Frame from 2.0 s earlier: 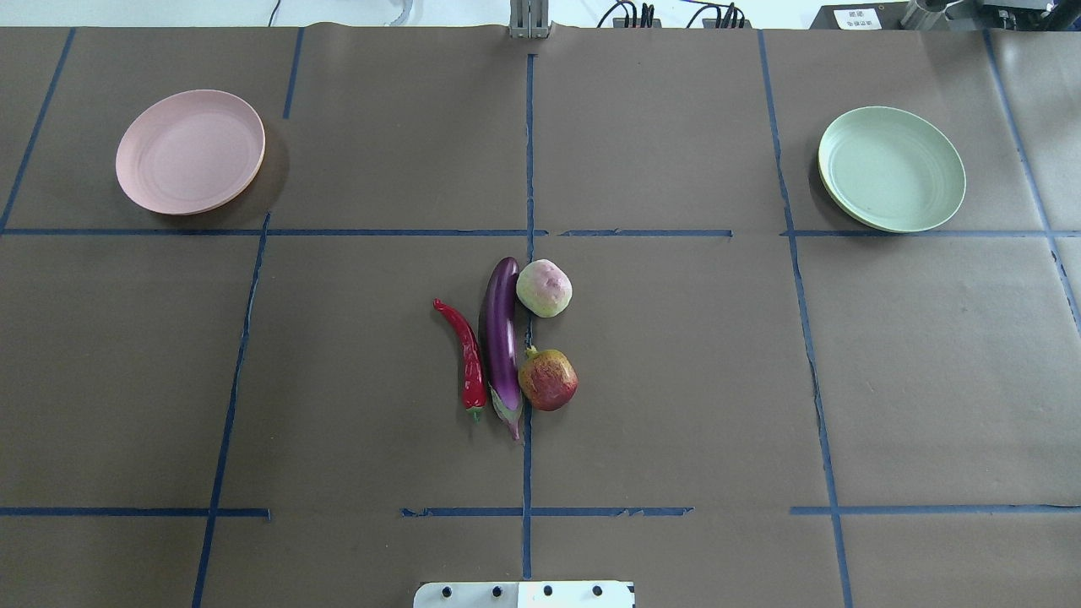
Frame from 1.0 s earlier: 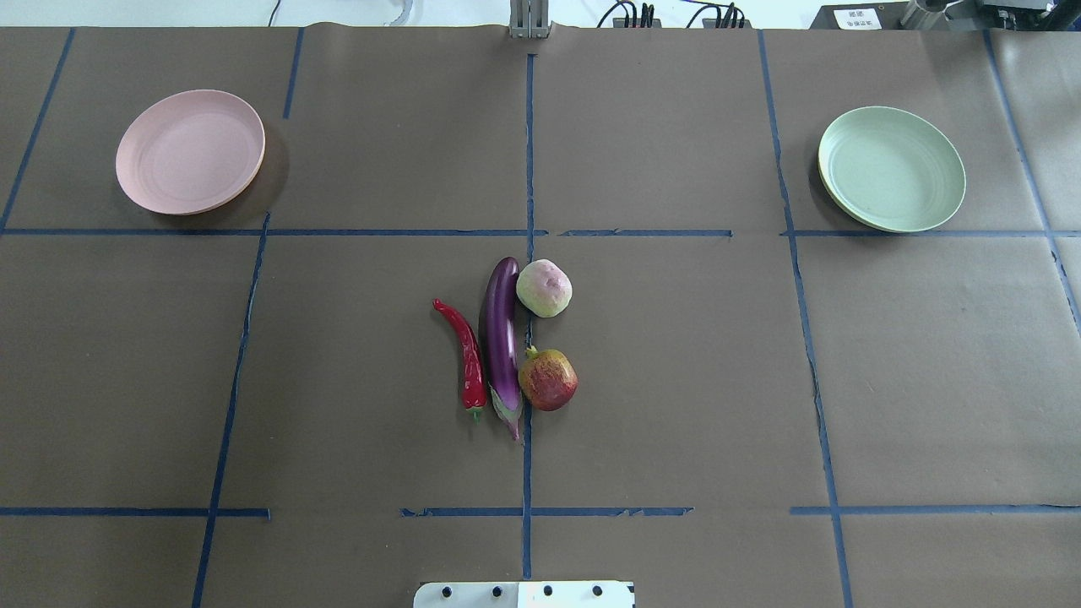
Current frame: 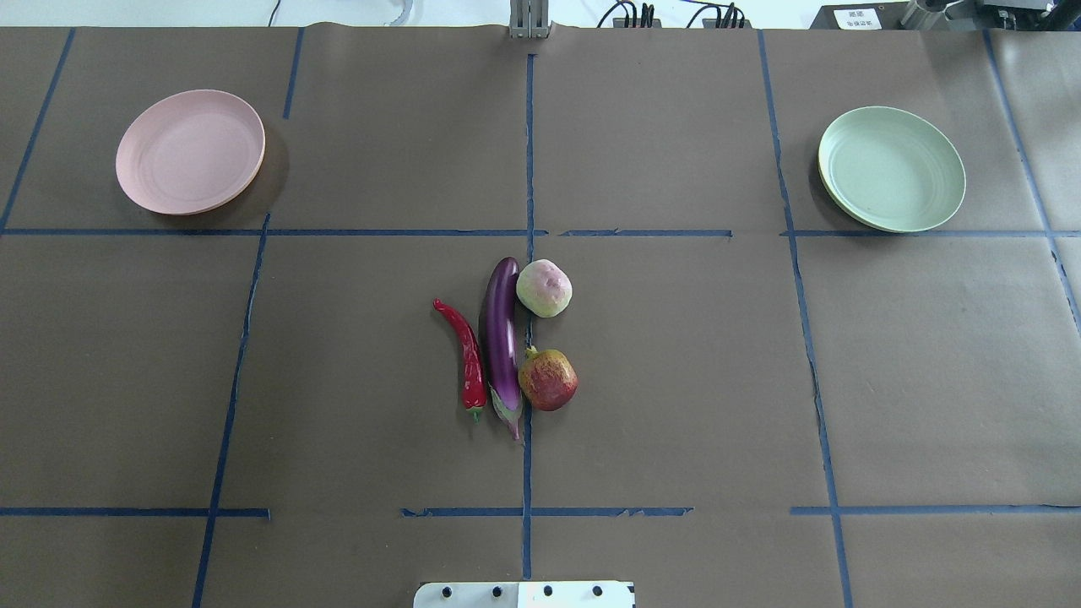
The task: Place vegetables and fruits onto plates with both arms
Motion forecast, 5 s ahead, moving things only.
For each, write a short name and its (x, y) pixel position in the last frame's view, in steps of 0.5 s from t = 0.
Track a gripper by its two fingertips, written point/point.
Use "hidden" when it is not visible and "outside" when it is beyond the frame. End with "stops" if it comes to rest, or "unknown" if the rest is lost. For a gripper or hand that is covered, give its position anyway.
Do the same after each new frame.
pale green-pink peach: (544, 289) (544, 289) (544, 289) (544, 289) (544, 289) (546, 292) (654, 239) (781, 175) (922, 139) (934, 158) (935, 160)
robot's left gripper: outside outside outside outside outside outside outside outside outside/(39, 280) (226, 289)/(289, 278) (385, 295)/(447, 285)
robot's right gripper: outside (1022, 273)/(1079, 266) (748, 282)/(813, 274) (545, 263)/(611, 272) (516, 263)/(576, 278) (523, 280)/(572, 291) (583, 234)/(635, 241) (790, 157)/(841, 142) (907, 149)/(956, 127) (913, 158)/(967, 134) (909, 145)/(964, 124)

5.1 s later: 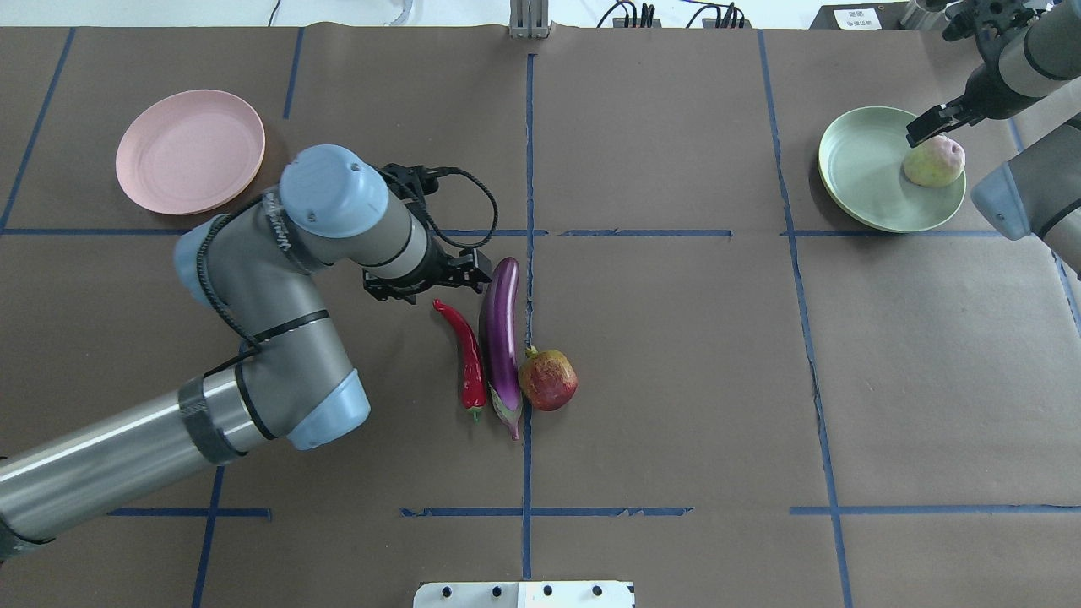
purple eggplant: (503, 346) (506, 338) (508, 330) (496, 277) (380, 186) (301, 153) (243, 146) (184, 138) stops
red pomegranate: (547, 378) (550, 378) (553, 377) (554, 382) (554, 383) (554, 383) (554, 383) (554, 383) hidden hidden (644, 280)
robot's left gripper: (411, 298)/(472, 289) (472, 309)/(529, 300) (489, 315)/(531, 310) (479, 238)/(503, 230) (381, 153)/(404, 143) (217, 108)/(240, 106) (155, 109)/(206, 108) (165, 101)/(227, 98) (217, 139)/(275, 127) (308, 215)/(362, 191) (397, 323)/(453, 293)
robot's right gripper: (909, 143)/(964, 122) (910, 144)/(964, 123) (909, 144)/(964, 123) (885, 141)/(940, 130) (778, 174)/(834, 182) (630, 279)/(692, 299) (559, 367)/(629, 382) (536, 383)/(602, 400) (527, 372)/(590, 390) (532, 367)/(583, 381) (621, 264)/(677, 272)

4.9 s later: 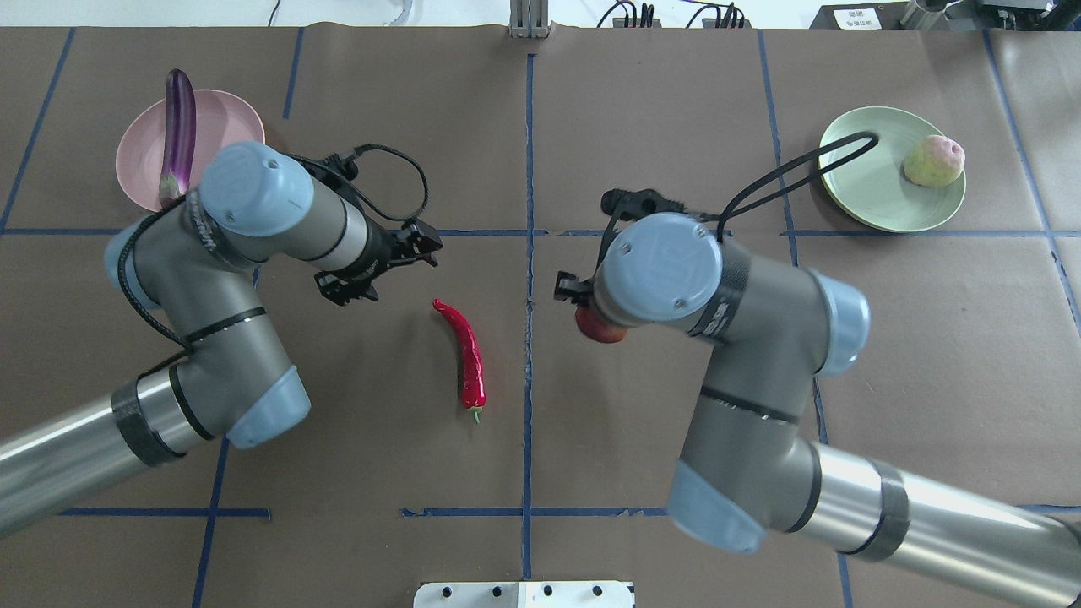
red pomegranate: (603, 314) (748, 196) (803, 173) (843, 167) (883, 160) (869, 163) (858, 165) stops
red chili pepper: (465, 358) (465, 358) (427, 302) (383, 236) (340, 171) (257, 143) (201, 124) (211, 126) (222, 128) stops
robot's left gripper: (373, 286)/(427, 255) (435, 383)/(494, 356) (460, 377)/(505, 358) (472, 324)/(484, 318) (345, 188)/(358, 182) (220, 130)/(233, 127) (161, 119)/(200, 114) (116, 145)/(185, 133) outside/(75, 214) outside outside
robot's right gripper: (578, 302)/(633, 314) (736, 176)/(794, 171) (824, 127)/(881, 114) (854, 134)/(907, 120) (855, 152)/(915, 137) (852, 163)/(910, 153) (855, 169)/(914, 161) (963, 145)/(1021, 149) outside outside outside

